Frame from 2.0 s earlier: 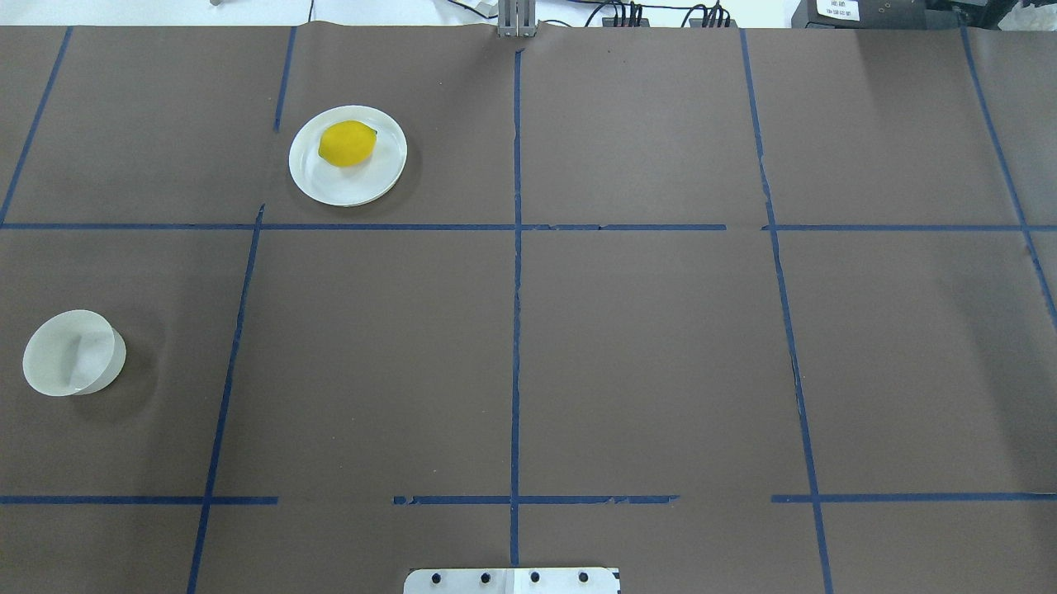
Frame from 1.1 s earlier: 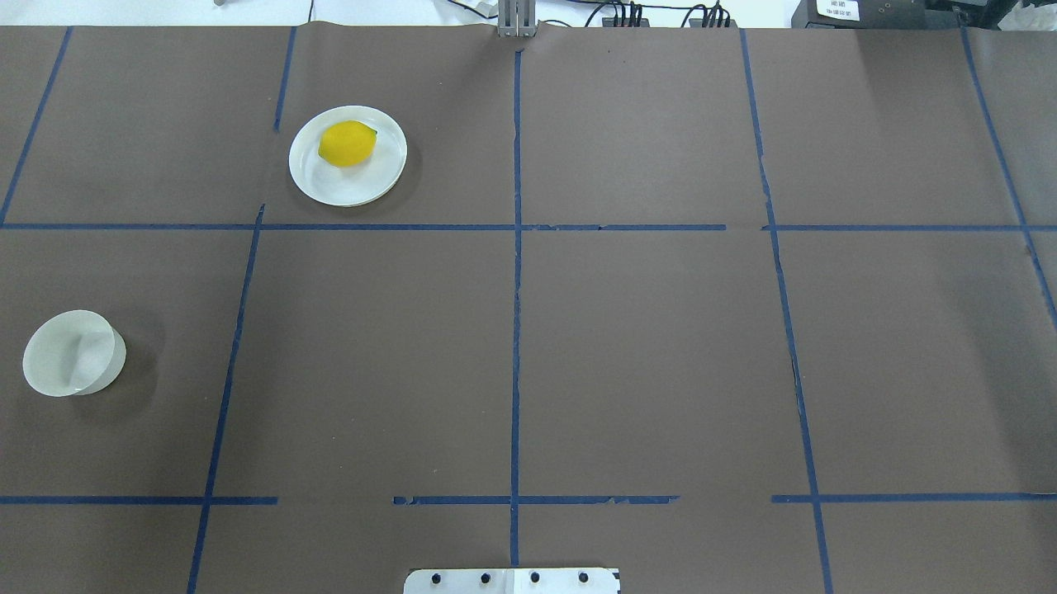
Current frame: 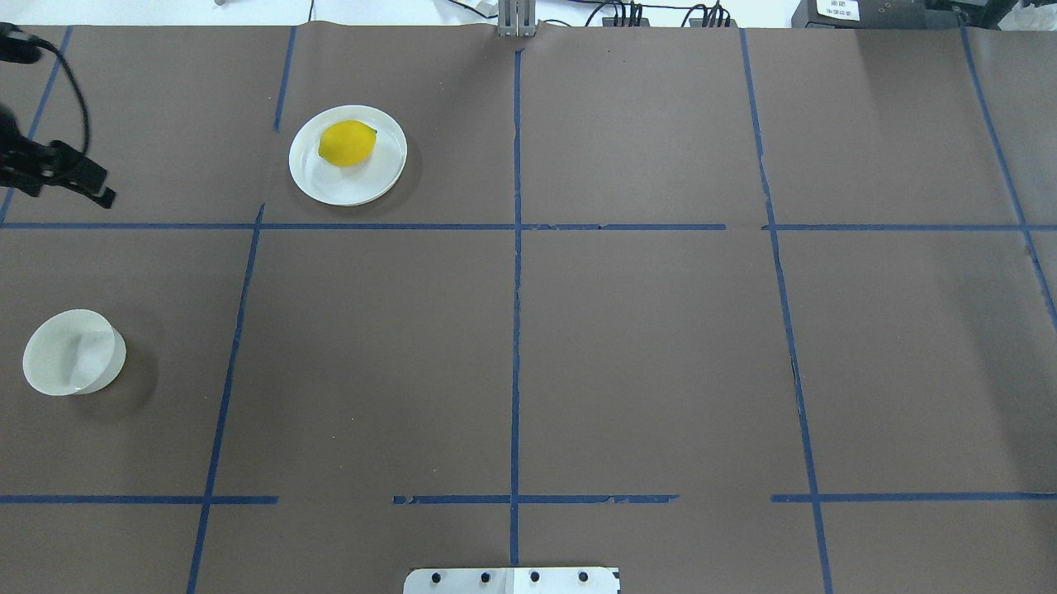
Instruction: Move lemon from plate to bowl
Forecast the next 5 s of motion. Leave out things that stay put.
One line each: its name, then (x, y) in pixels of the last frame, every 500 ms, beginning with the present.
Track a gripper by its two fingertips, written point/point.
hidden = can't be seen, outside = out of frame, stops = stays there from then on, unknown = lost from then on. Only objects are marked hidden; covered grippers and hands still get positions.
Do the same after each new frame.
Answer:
black robot gripper: (109, 203)/(36, 188) (273, 171)/(209, 155) (331, 137)/(278, 120) (349, 124)/(297, 104) (357, 127)/(304, 107) (367, 139)/(314, 118) (373, 147)/(321, 126) (373, 155)/(325, 132) (373, 158)/(327, 135) (369, 149)/(324, 129) (357, 136)/(312, 118)

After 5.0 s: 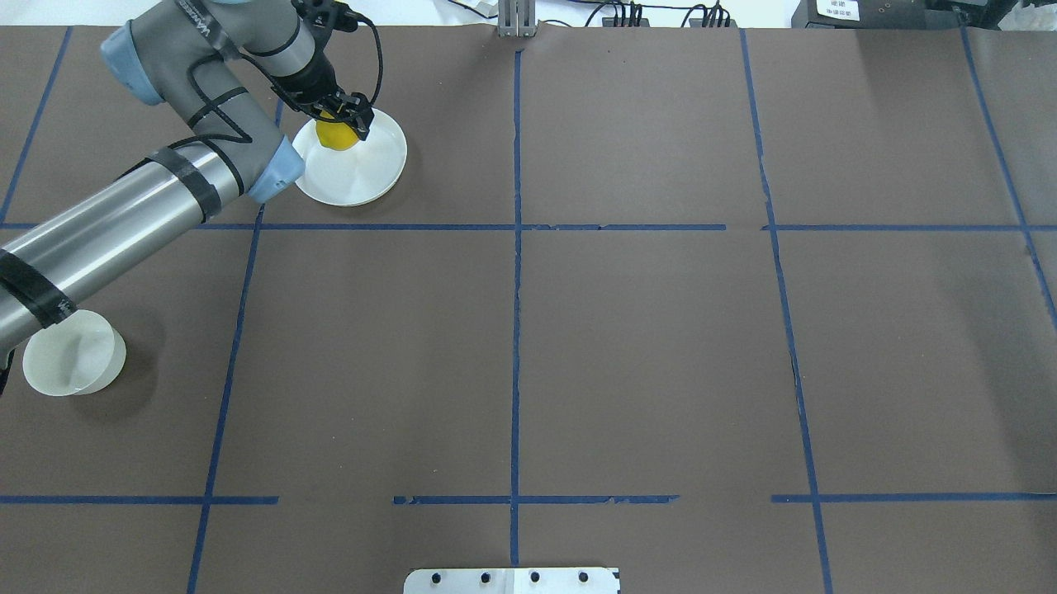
yellow lemon: (339, 127) (274, 145) (177, 207) (76, 272) (28, 306) (33, 325) (62, 343) (79, 353) stops
black robot gripper: (362, 135)/(317, 117) (301, 151)/(254, 133) (206, 212)/(155, 196) (107, 279)/(50, 264) (64, 311)/(3, 299) (67, 328)/(6, 318) (85, 342)/(33, 333) (96, 344)/(38, 336) (97, 343)/(38, 333) outside outside

